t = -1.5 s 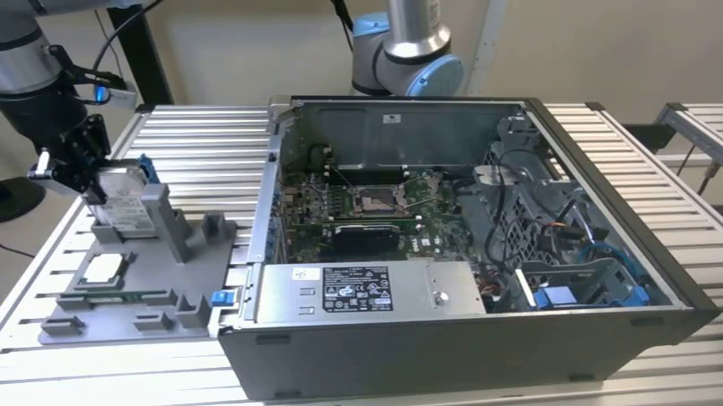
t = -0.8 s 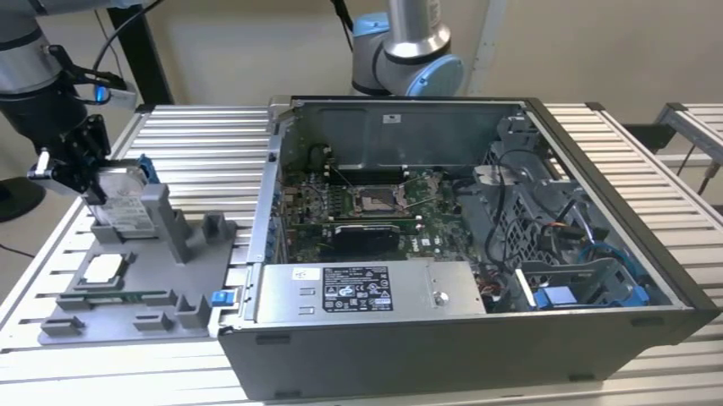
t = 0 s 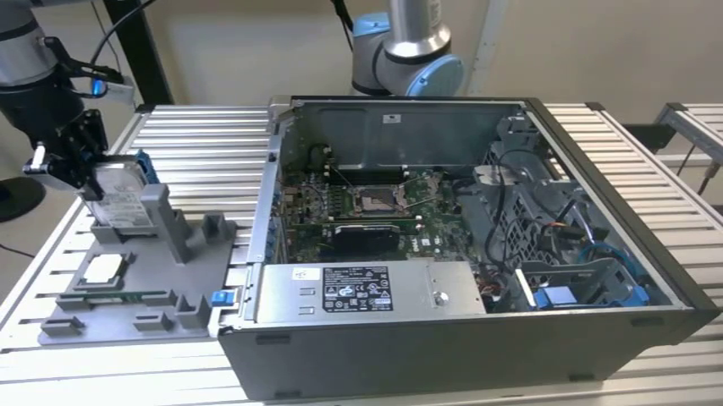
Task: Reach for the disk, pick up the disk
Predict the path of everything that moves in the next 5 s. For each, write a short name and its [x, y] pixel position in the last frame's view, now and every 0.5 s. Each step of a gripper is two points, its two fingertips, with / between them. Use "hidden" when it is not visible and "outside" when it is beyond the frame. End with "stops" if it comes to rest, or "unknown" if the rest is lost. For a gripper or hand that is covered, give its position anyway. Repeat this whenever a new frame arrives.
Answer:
hard disk in blue caddy: [127, 196] [123, 190] [119, 183] [115, 177] [112, 171] [109, 165] [106, 159] [103, 153] [99, 148] [96, 142] [92, 135]
black two-finger gripper: [94, 197]/[99, 188] [89, 191]/[95, 182] [85, 185]/[90, 176] [80, 178]/[86, 169] [75, 172]/[81, 163] [71, 165]/[77, 156] [67, 159]/[72, 150] [62, 153]/[68, 144] [58, 148]/[64, 139] [53, 142]/[59, 133] [49, 135]/[54, 126]

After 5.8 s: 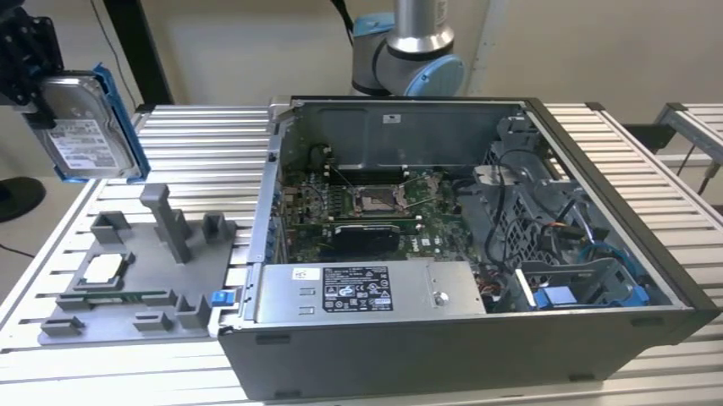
hard disk in blue caddy: [86, 127] [82, 121] [78, 114] [74, 108] [70, 101] [66, 94] [62, 87] [57, 80] [53, 72] [48, 65] [44, 57]
black two-finger gripper: [42, 126]/[47, 117] [37, 119]/[43, 111] [32, 112]/[39, 104] [28, 105]/[35, 97] [23, 99]/[30, 91] [19, 92]/[26, 84] [14, 85]/[21, 77] outside outside outside outside

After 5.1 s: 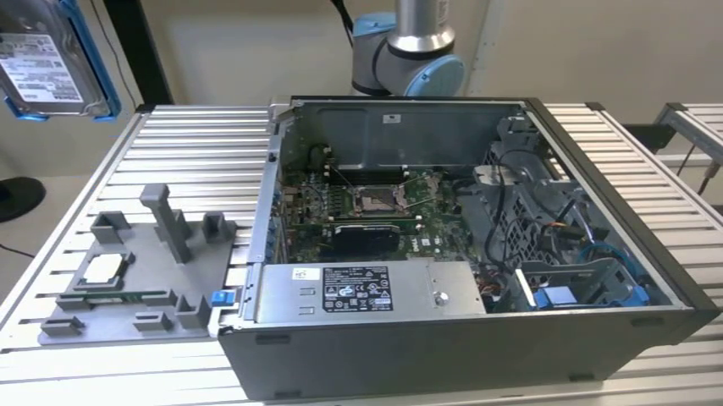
hard disk in blue caddy: [43, 55] [41, 52] [40, 51] [40, 51] [45, 51] [54, 51] [65, 51] [75, 51] [85, 51] [96, 51] [106, 51]
black two-finger gripper: outside outside outside outside outside [3, 36]/[11, 29] [15, 36]/[23, 29] [26, 36]/[34, 29] [37, 36]/[45, 29] [50, 36]/[57, 29] [60, 36]/[68, 29]

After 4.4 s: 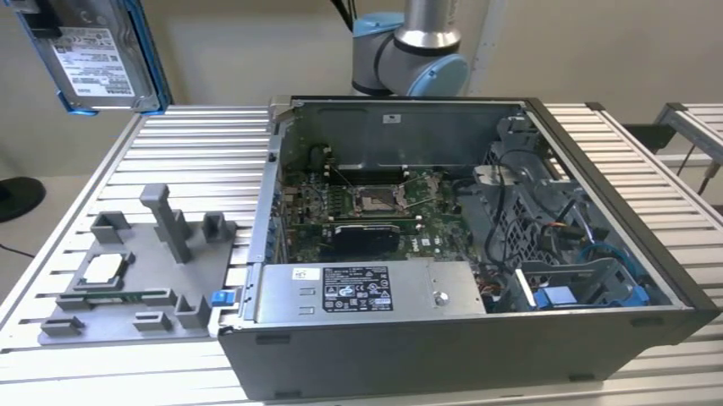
hard disk in blue caddy: [94, 51] [104, 51] [120, 51] [130, 51] [142, 51] [152, 51] [167, 51] [179, 51] [190, 51] [205, 51] [219, 51]
black two-finger gripper: [47, 36]/[55, 29] [58, 36]/[66, 29] [76, 36]/[82, 29] [87, 36]/[94, 29] [101, 36]/[107, 29] [112, 36]/[117, 29] [128, 36]/[134, 29] [141, 36]/[146, 29] [155, 36]/[159, 29] [170, 36]/[174, 29] [186, 36]/[190, 29]

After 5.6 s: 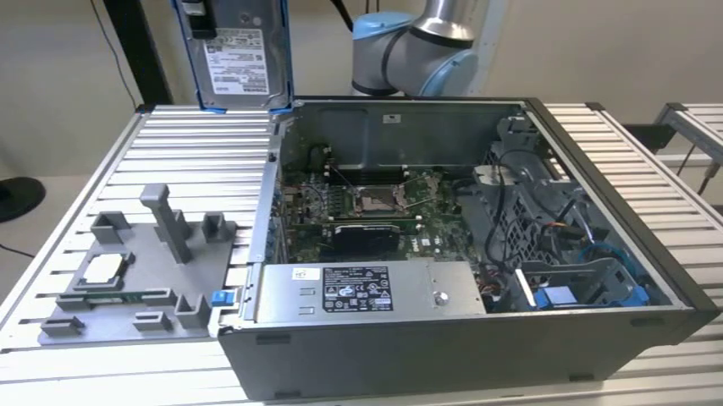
hard disk in blue caddy: [236, 51] [254, 51] [272, 51] [288, 51] [303, 51] [319, 51] [334, 51] [351, 51] [369, 51] [386, 51] [401, 51]
black two-finger gripper: [204, 36]/[208, 29] [223, 36]/[226, 29] [242, 36]/[245, 29] [259, 36]/[261, 29] [275, 36]/[277, 29] [291, 37]/[293, 30] [309, 37]/[310, 30] [326, 37]/[327, 30] [344, 37]/[345, 30] [363, 37]/[363, 30] [378, 37]/[378, 30]

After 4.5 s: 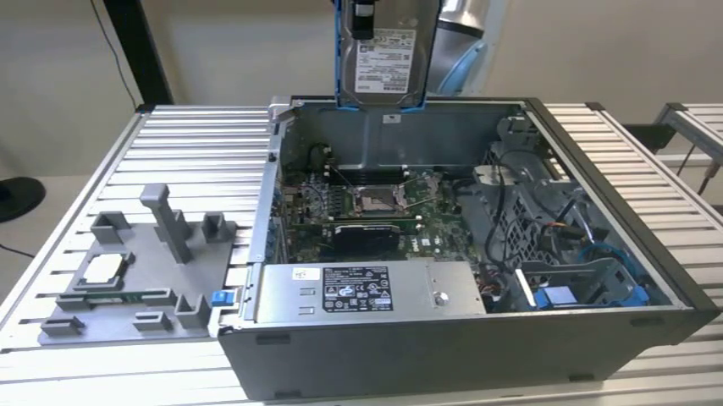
hard disk in blue caddy: [386, 51] [401, 51] [417, 51] [432, 51] [446, 51] [465, 51] [484, 51] [503, 51] [524, 51] [534, 51] [539, 51]
black two-finger gripper: [363, 37]/[363, 30] [378, 37]/[378, 30] [394, 37]/[393, 30] [411, 38]/[410, 31] [426, 38]/[425, 32] [446, 38]/[444, 32] [465, 38]/[463, 32] [486, 38]/[482, 32] [508, 39]/[505, 33] [518, 39]/[515, 33] [523, 39]/[520, 33]

